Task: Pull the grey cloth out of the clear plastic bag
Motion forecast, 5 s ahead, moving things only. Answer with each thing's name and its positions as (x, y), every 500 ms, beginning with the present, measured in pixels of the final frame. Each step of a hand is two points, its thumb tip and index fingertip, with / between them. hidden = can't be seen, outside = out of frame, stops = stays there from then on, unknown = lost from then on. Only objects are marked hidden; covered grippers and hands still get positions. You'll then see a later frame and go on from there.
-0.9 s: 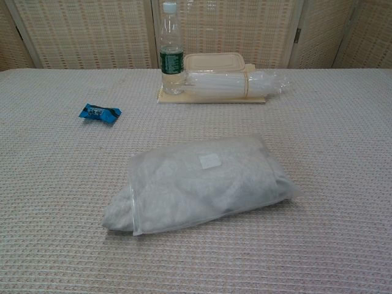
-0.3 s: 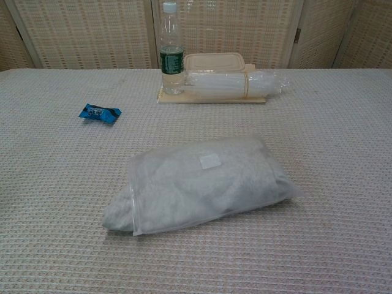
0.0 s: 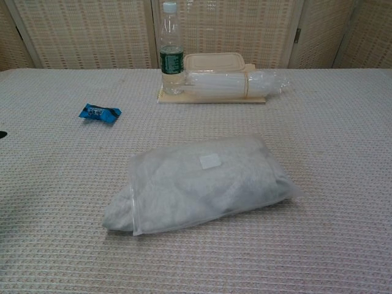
grey cloth: (200, 185) (200, 185) (200, 185) (200, 185) (200, 185) (202, 185) (203, 184) (203, 184) (203, 183) (196, 180) (157, 177)
clear plastic bag: (206, 183) (206, 183) (206, 183) (206, 183) (206, 183) (208, 183) (209, 182) (209, 182) (209, 181) (225, 176) (271, 164)
left robot hand: (0, 230)/(0, 203) (75, 243)/(78, 220) (107, 235)/(108, 213) (112, 230)/(113, 214) (118, 230)/(116, 222) (129, 233)/(127, 225) (133, 228)/(131, 219) (134, 222)/(131, 214) (132, 217)/(128, 208) (111, 194)/(107, 187) (54, 157)/(50, 149)
right robot hand: outside outside outside outside outside (391, 196)/(391, 167) (326, 200)/(323, 176) (298, 194)/(301, 180) (295, 187)/(298, 178) (311, 171)/(314, 165) (337, 153)/(339, 148)

